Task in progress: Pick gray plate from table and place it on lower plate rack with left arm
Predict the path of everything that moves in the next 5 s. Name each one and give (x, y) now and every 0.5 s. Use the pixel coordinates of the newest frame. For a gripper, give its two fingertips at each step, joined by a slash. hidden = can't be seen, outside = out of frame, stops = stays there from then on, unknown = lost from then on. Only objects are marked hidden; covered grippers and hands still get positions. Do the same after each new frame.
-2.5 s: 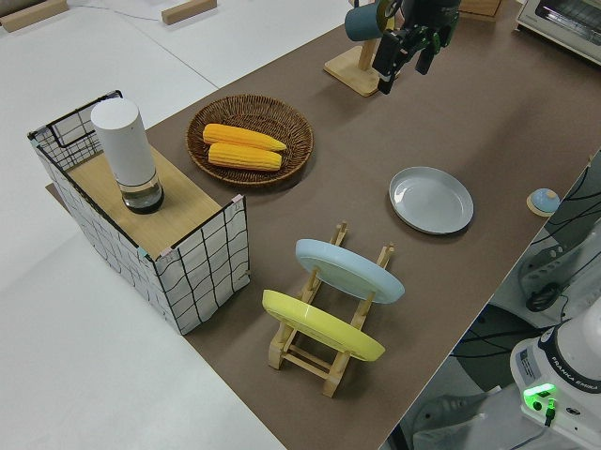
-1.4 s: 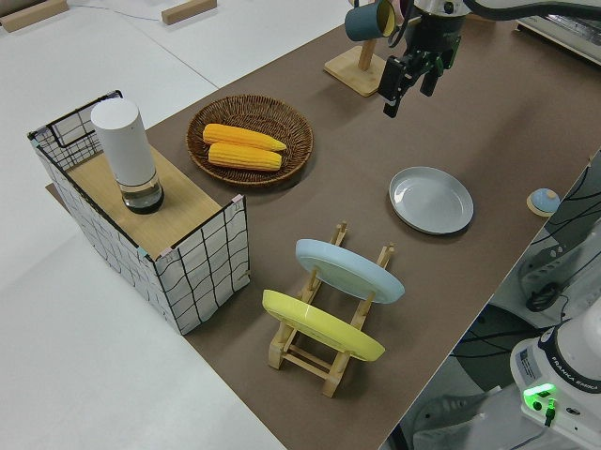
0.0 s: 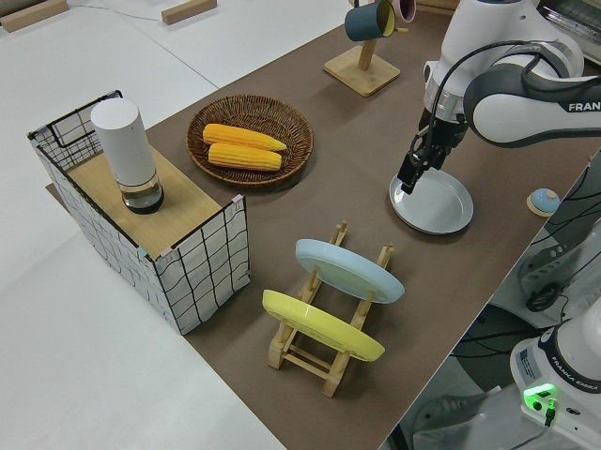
gray plate: (431, 201) (431, 201) (431, 201) (431, 201) (431, 201) (432, 199) (432, 196) (431, 195) (430, 193) (433, 187) (439, 177)
robot's left gripper: (432, 169)/(406, 191) (430, 183)/(405, 206) (425, 193)/(401, 215) (418, 201)/(394, 223) (418, 205)/(395, 226) (408, 212)/(399, 220) (405, 214)/(402, 217) (405, 214)/(403, 216) (407, 209)/(406, 210) (410, 204)/(409, 205) (416, 193)/(415, 194)

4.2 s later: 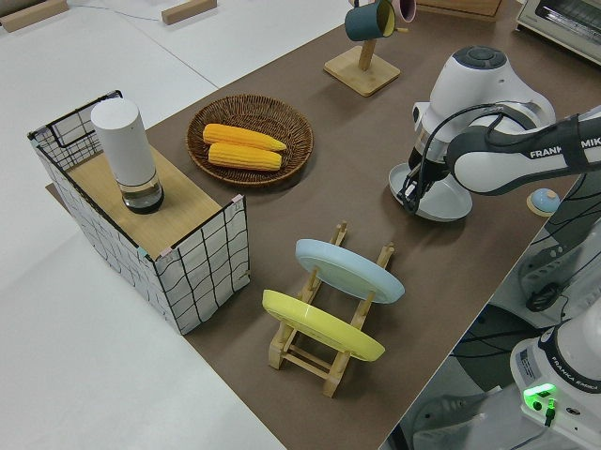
gray plate: (430, 192) (436, 183) (441, 173) (453, 146) (464, 116) (458, 119) (449, 127) (440, 134) (428, 156) (416, 179) (406, 198)
robot's left gripper: (408, 207)/(407, 208) (412, 201)/(411, 201) (420, 185)/(419, 186) (429, 155)/(429, 156) (440, 125)/(439, 126) (440, 116)/(439, 117) (436, 115)/(435, 116) (419, 131)/(419, 132) (405, 145)/(404, 145) (399, 169)/(398, 169) (396, 185)/(396, 185)

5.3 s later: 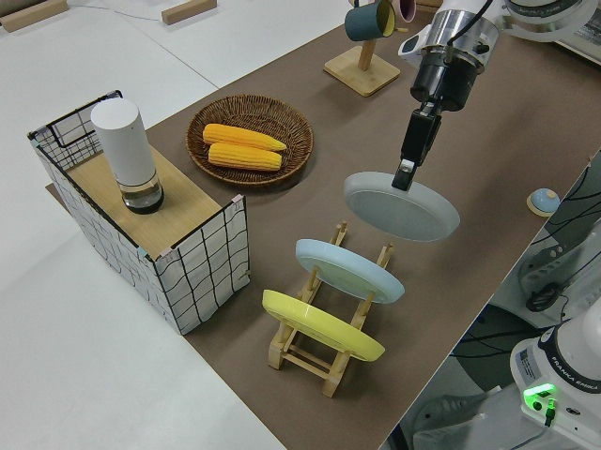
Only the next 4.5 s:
gray plate: (402, 206) (390, 212) (378, 219) (373, 224) (371, 228) stops
robot's left gripper: (397, 189)/(397, 189) (388, 199)/(388, 199) (377, 205)/(377, 204) (373, 205)/(373, 204) (371, 209)/(371, 208) (371, 210)/(371, 204) (369, 193)/(371, 183) (381, 139)/(379, 140) (412, 78)/(398, 92) (443, 28)/(420, 50)

